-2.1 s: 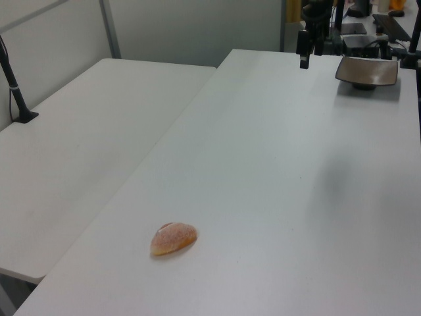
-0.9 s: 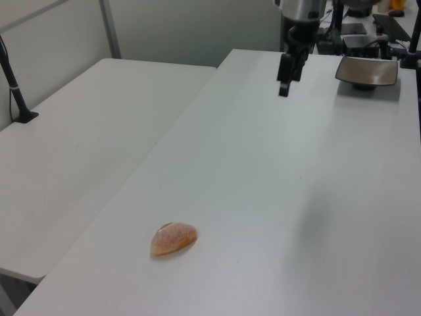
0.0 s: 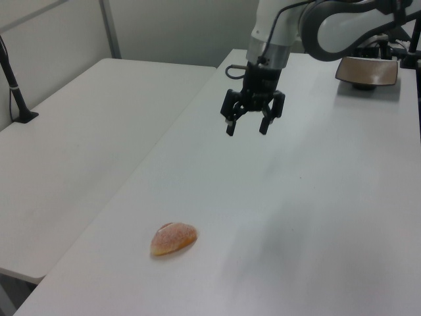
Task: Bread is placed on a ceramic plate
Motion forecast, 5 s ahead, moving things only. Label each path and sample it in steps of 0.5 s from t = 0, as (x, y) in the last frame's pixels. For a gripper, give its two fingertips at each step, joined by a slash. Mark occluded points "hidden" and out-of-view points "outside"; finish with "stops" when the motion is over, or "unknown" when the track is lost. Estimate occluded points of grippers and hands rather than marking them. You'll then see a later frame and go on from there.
bread roll: (174, 239) (174, 239) (174, 239) (174, 239) (174, 239) (167, 239) (164, 239) (168, 220) (198, 179) (242, 131) (284, 93)
gripper: (261, 133)/(231, 134) (242, 157)/(208, 151) (227, 200)/(192, 185) (207, 220)/(176, 200) (191, 236)/(165, 214) (181, 240)/(162, 222) (171, 233)/(166, 228) (173, 221)/(168, 216) (198, 166)/(193, 162) (246, 123)/(241, 122) (287, 82)/(282, 82)

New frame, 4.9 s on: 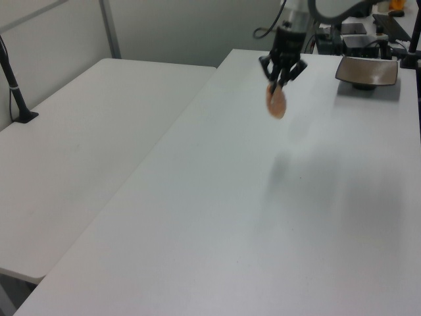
bread roll: (276, 101) (304, 73) (330, 58) (352, 55) (359, 63) (363, 65) (366, 69) (364, 72) stops
gripper: (278, 93)/(273, 93) (306, 65)/(302, 65) (331, 51)/(327, 52) (353, 49)/(350, 50) (360, 58)/(357, 59) (365, 58)/(361, 59) (374, 53)/(356, 60) (366, 48)/(348, 55) (347, 40)/(330, 45) (329, 43)/(314, 50) (316, 51)/(308, 62)

